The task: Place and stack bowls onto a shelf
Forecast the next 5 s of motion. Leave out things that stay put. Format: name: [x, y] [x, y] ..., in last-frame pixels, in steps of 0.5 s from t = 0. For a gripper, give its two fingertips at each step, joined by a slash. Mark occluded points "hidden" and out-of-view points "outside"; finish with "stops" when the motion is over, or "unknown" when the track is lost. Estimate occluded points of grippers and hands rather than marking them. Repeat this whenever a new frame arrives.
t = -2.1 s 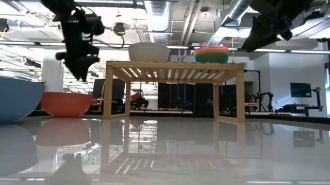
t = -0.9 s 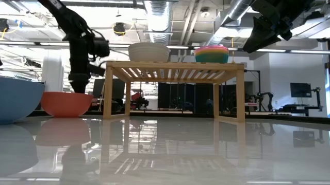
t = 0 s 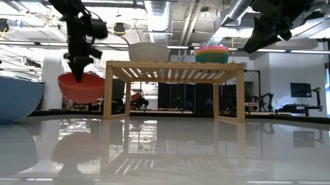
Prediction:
red bowl: [81, 88] [108, 34] [121, 38] [134, 42] [147, 46] stops
robot's left gripper: [80, 82]/[80, 82] [99, 36]/[99, 36] [127, 33]/[127, 33] [136, 40]/[136, 39] [134, 29]/[137, 23] [106, 32]/[105, 26] [79, 62]/[73, 59] [71, 70]/[64, 68] [59, 75]/[51, 72] [53, 72]/[50, 72] [49, 72]/[45, 71]
robot's right gripper: [243, 53]/[247, 55] [243, 52]/[246, 54] [242, 51]/[245, 54] [241, 50]/[244, 53] [240, 50]/[244, 53] [224, 47]/[228, 49] [217, 44]/[220, 46] [173, 34]/[176, 40] [112, 32]/[115, 34] [52, 37]/[57, 38] [3, 82]/[11, 73]

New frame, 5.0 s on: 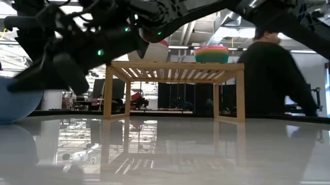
blue bowl: [13, 100] [18, 101] [71, 96] [110, 98] [120, 100] [120, 92] [120, 83] [130, 56] [142, 23] [148, 29] [148, 35]
robot's left gripper: [49, 72]/[45, 71] [52, 72]/[48, 71] [61, 56]/[55, 54] [77, 60]/[62, 60] [87, 90]/[71, 94] [76, 96]/[76, 96] [89, 82]/[89, 82] [91, 42]/[91, 42] outside [133, 34]/[133, 34] [136, 33]/[136, 33]
robot's right gripper: [3, 82]/[11, 73] [13, 91]/[16, 85] [79, 92]/[79, 91] [137, 96]/[136, 96] [150, 95]/[148, 96] [169, 90]/[163, 92] outside outside/[153, 2] [157, 71]/[156, 75] [165, 95]/[163, 97] [164, 95]/[162, 97]

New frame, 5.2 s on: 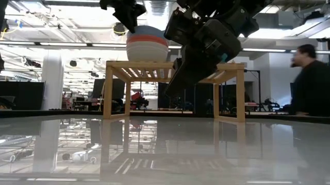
dark teal bowl: hidden hidden hidden hidden hidden hidden hidden hidden [6, 57] [35, 26] [85, 4]
robot's left gripper: [136, 33]/[134, 33] [121, 17]/[118, 17] [57, 26]/[49, 18] outside outside outside outside outside [5, 71]/[5, 71] [59, 29]/[59, 29] outside
robot's right gripper: [164, 95]/[162, 97] [157, 90]/[157, 93] [146, 81]/[148, 84] [146, 83]/[149, 86] [147, 84]/[150, 88] [147, 84]/[151, 88] [148, 85]/[151, 88] [148, 86]/[152, 89] [161, 100]/[164, 101] [177, 113]/[180, 113] [176, 117]/[179, 117]

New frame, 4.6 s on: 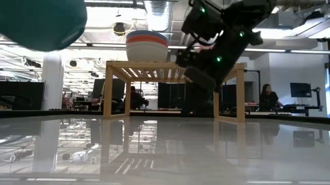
dark teal bowl: [40, 20] [96, 1] [131, 5] [146, 26] [147, 38] stops
robot's left gripper: [65, 25]/[65, 25] outside outside [137, 30]/[137, 30] [137, 31]/[139, 29] [133, 16]/[137, 14] [134, 38]/[138, 37] [136, 33]/[140, 31] [138, 42]/[142, 40] [134, 20]/[137, 18] [126, 9]/[126, 7]
robot's right gripper: [179, 117]/[182, 116] [175, 116]/[178, 116] [172, 114]/[175, 114] [172, 114]/[175, 115] [172, 114]/[175, 115] [171, 114]/[174, 114] [172, 114]/[175, 114] [172, 114]/[175, 114] [172, 113]/[174, 114] [167, 107]/[170, 107] [169, 15]/[169, 17]

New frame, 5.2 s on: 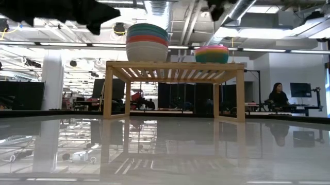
robot's left gripper: [121, 12]/[120, 12] [109, 19]/[109, 19] [96, 24]/[96, 24] [86, 31]/[86, 31] [85, 38]/[85, 38] [85, 48]/[85, 48] [80, 47]/[80, 47] [88, 50]/[88, 50] [88, 52]/[88, 52] [84, 39]/[84, 39] [83, 46]/[83, 46]
robot's right gripper: outside [224, 13]/[224, 13] [248, 18]/[248, 18] [258, 30]/[258, 30] [262, 33]/[262, 33] [262, 31]/[261, 32] [264, 33]/[264, 33] [272, 32]/[271, 32] [271, 35]/[271, 35] [271, 33]/[271, 33] [271, 38]/[271, 38]

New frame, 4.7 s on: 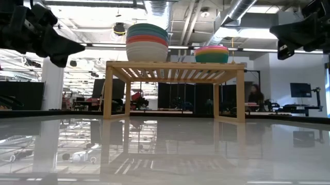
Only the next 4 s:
robot's right gripper: [271, 34]/[271, 34] [272, 42]/[271, 43] [272, 43]/[270, 44] [272, 40]/[270, 42] [272, 42]/[270, 44] stops

